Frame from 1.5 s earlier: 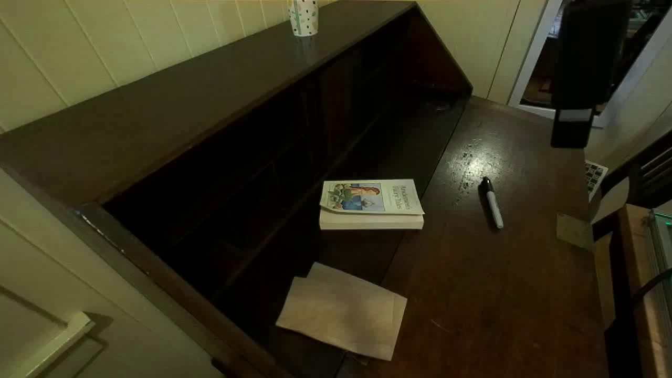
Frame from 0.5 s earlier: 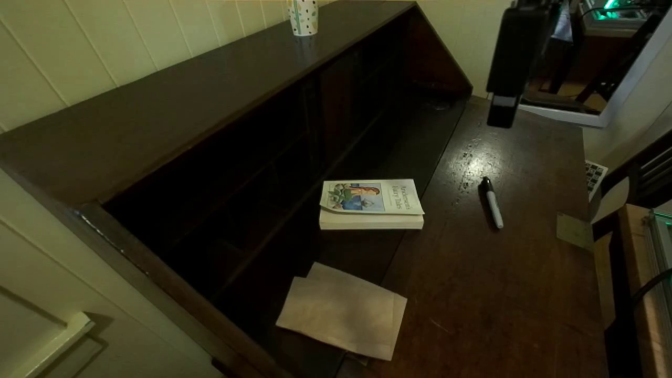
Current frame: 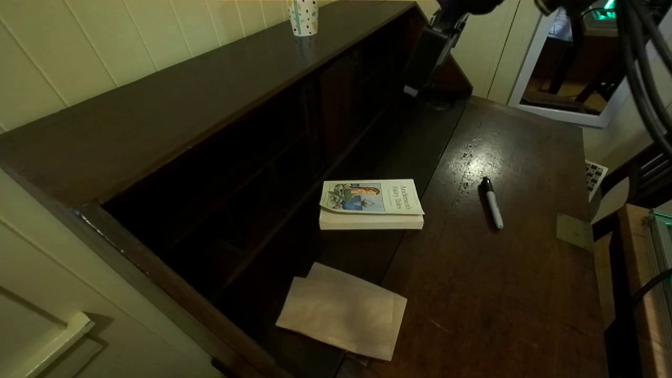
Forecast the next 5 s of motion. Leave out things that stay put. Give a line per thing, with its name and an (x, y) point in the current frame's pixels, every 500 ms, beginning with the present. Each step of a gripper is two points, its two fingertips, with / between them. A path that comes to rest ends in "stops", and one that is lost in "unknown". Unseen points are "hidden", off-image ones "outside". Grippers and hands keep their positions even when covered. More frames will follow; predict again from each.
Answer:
gripper: (426, 76)/(405, 105) (418, 79)/(398, 106) (424, 47)/(401, 86) (409, 55)/(381, 91) (386, 54)/(357, 83) (377, 58)/(347, 86) (370, 66)/(341, 94) (365, 72)/(336, 99) (359, 82)/(331, 108) (355, 81)/(326, 105) (350, 77)/(320, 100)

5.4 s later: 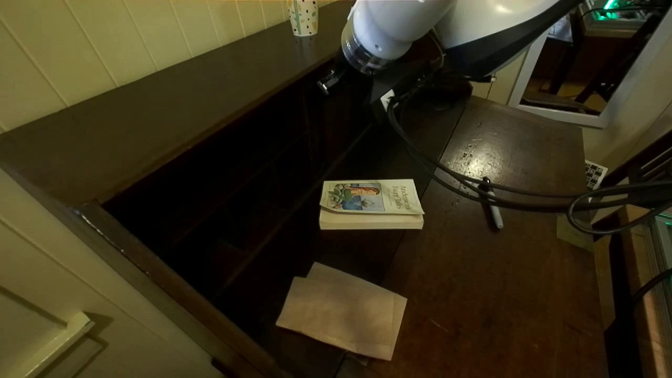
small dark wooden cabinet door: (338, 103) (338, 103) (338, 103) (339, 103) (344, 104) (353, 103) (363, 103) (371, 102) stops
gripper: (348, 80)/(318, 102) (350, 81)/(318, 103) (356, 82)/(323, 102) (360, 84)/(326, 104) (373, 83)/(340, 105) (392, 82)/(359, 105) (413, 80)/(380, 103) (433, 71)/(399, 95) (439, 59)/(404, 84) (423, 54)/(386, 76) (421, 49)/(386, 71)

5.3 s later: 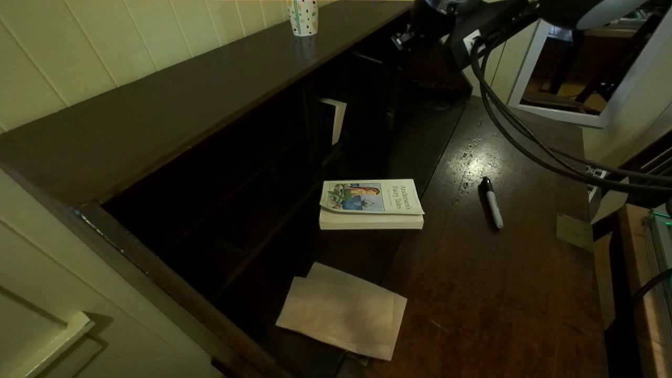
gripper: (425, 46)/(390, 68) (439, 41)/(403, 65) (457, 36)/(420, 61) (462, 22)/(422, 46) (442, 3)/(402, 26) (429, 32)/(393, 51) (432, 54)/(398, 73) (448, 53)/(414, 72) (463, 48)/(428, 68) (460, 39)/(423, 58) (443, 28)/(406, 49)

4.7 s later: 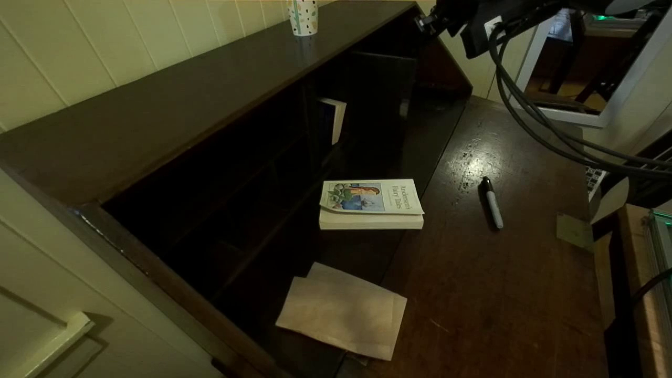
gripper: (448, 31)/(411, 51) (442, 27)/(406, 50) (436, 33)/(402, 55) (429, 45)/(397, 67) (442, 48)/(410, 71) (459, 41)/(426, 64) (459, 31)/(425, 55) (455, 3)/(417, 30) outside/(401, 25) (418, 26)/(380, 44) (414, 52)/(379, 65)

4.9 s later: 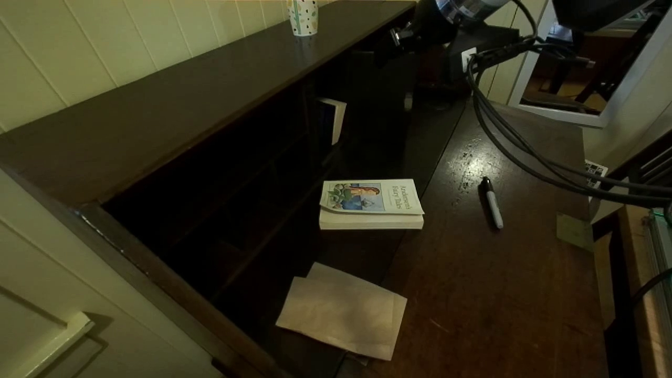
gripper: (413, 50)/(378, 63) (413, 53)/(378, 66) (414, 60)/(379, 72) (408, 78)/(376, 90) (394, 91)/(363, 100) (380, 96)/(351, 104) (371, 103)/(343, 111) (366, 109)/(338, 116) (361, 113)/(334, 120) (362, 122)/(336, 128) (359, 124)/(332, 129)

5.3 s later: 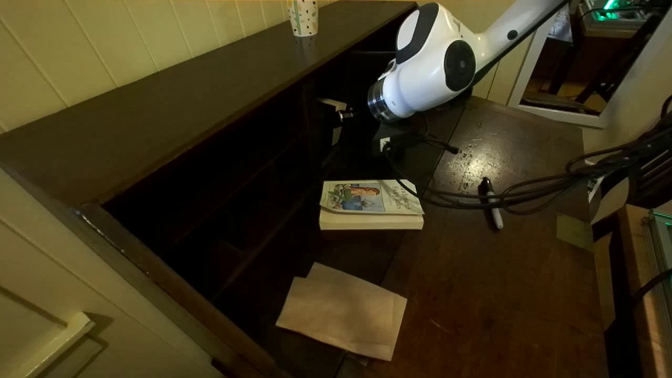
gripper: (355, 123)/(328, 127) (351, 123)/(323, 127) (347, 124)/(321, 129) (344, 127)/(317, 131) (341, 129)/(314, 133) (333, 129)/(315, 131) (328, 129)/(319, 130) (329, 130)/(320, 131) (339, 132)/(329, 134) (345, 130)/(335, 133) (350, 128)/(340, 132)

